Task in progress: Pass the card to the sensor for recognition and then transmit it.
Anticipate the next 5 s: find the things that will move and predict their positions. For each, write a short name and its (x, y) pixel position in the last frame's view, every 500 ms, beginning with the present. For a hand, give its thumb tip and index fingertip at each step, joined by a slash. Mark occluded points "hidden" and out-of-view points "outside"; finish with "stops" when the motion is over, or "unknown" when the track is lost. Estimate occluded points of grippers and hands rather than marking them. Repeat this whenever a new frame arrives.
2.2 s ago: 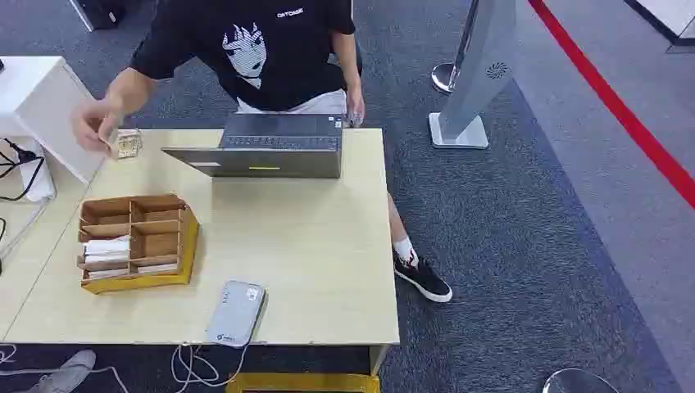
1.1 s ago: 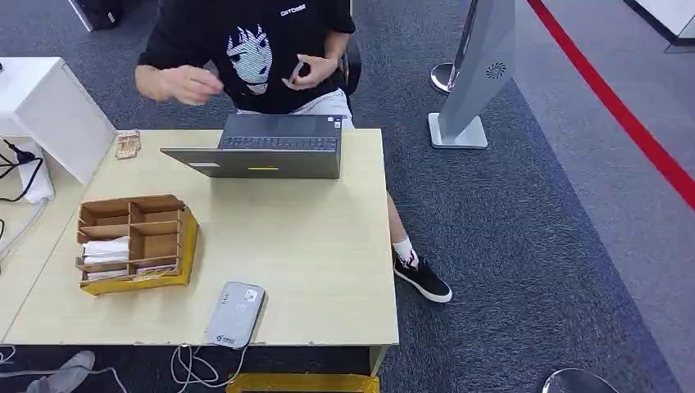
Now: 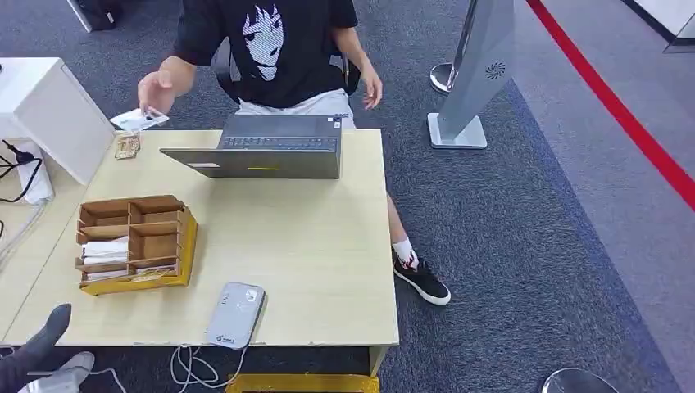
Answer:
white ID card: (139, 119) (92, 192) (40, 226) hidden hidden hidden (153, 308) (183, 323) (200, 329) (202, 327) (154, 291)
human hand on the left: (144, 111)/(148, 114) (98, 180)/(76, 184) (46, 212)/(33, 211) (3, 179)/(0, 194) (185, 106)/(182, 117) (255, 73)/(255, 82) (278, 60)/(282, 69) (271, 71)/(275, 82) (272, 74)/(275, 86) (272, 77)/(274, 89) (215, 112)/(207, 120)
human hand on the right: (368, 96)/(366, 107) (371, 94)/(371, 104) (371, 98)/(370, 108) (370, 97)/(368, 108) (349, 92)/(348, 103) (320, 68)/(322, 80) (296, 50)/(300, 63) (294, 69)/(299, 80) (296, 74)/(300, 85) (302, 77)/(305, 90) (306, 82)/(310, 94)
robot hand: (66, 306)/(0, 271) (73, 269)/(21, 200) (38, 240)/(20, 186) outside outside outside (164, 308)/(158, 296) (199, 314)/(195, 304) (208, 326)/(204, 315) (208, 325)/(205, 314) (163, 293)/(160, 282)

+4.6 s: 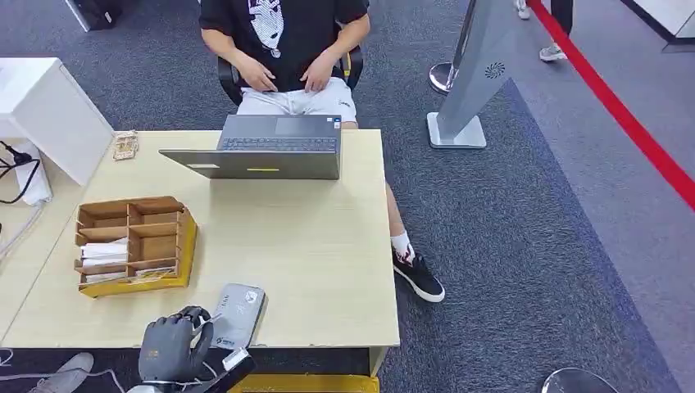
white ID card: (202, 327) (142, 283) (83, 238) (35, 203) (33, 203) (118, 161) (138, 151) (159, 141) stops
tan printed card: (126, 144) (126, 144) (126, 144) (126, 144) hidden (126, 144) (119, 147) (112, 149) (113, 144) hidden (112, 145)
human hand on the left: (273, 77)/(274, 89) (200, 121)/(191, 127) (128, 165)/(108, 166) (74, 200)/(48, 200) (104, 199)/(45, 203) (135, 144)/(117, 152) (131, 139)/(115, 151) stops
human hand on the right: (303, 78)/(306, 91) (306, 83)/(311, 95) (310, 88)/(316, 99) (314, 92)/(319, 103) stops
robot hand: (208, 325)/(205, 314) (151, 285)/(148, 274) (94, 246)/(91, 235) (47, 214)/(45, 204) (46, 213)/(43, 204) (58, 226)/(15, 168) (110, 253)/(85, 191) (163, 280)/(154, 214) (167, 297)/(164, 238) (165, 299)/(164, 239) (139, 288)/(131, 227)

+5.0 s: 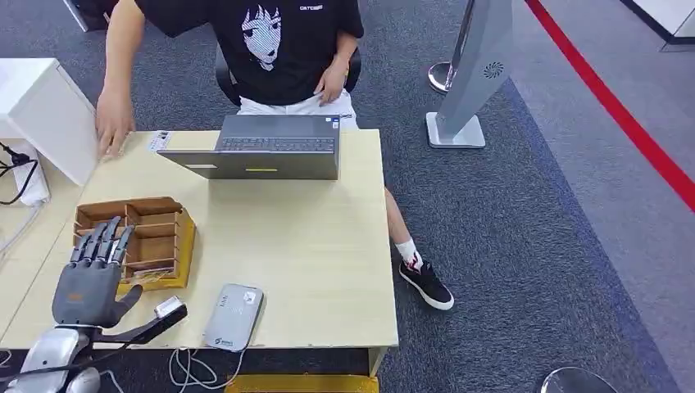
tan printed card: (154, 270) (154, 270) (154, 270) (154, 270) (154, 270) (154, 270) (154, 270) (154, 270) (153, 273) (138, 258) (113, 233)
tan printed card: (143, 278) (143, 278) (143, 278) (143, 278) (143, 278) (143, 278) (143, 278) (143, 278) (143, 278) (127, 305) (117, 321)
human hand on the left: (127, 136)/(113, 154) (129, 141)/(118, 154) (132, 147)/(123, 153) (134, 151)/(127, 153) (134, 150)/(128, 153) (134, 151)/(127, 153) (132, 151)/(125, 153) (130, 151)/(124, 153) (129, 150)/(124, 153) (129, 150)/(124, 153) (113, 150)/(109, 154)
human hand on the right: (315, 92)/(320, 103) (321, 84)/(327, 98) (327, 75)/(334, 92) (331, 68)/(339, 88) (332, 64)/(340, 83) (334, 60)/(341, 77) stops
robot hand: (139, 288)/(131, 227) (135, 288)/(128, 242) (132, 288)/(124, 256) (131, 291)/(122, 260) (135, 299)/(126, 239) (140, 298)/(133, 237) (147, 295)/(141, 235) (152, 292)/(146, 233) (144, 277)/(141, 265) (131, 264)/(130, 252) (107, 241)/(107, 229)

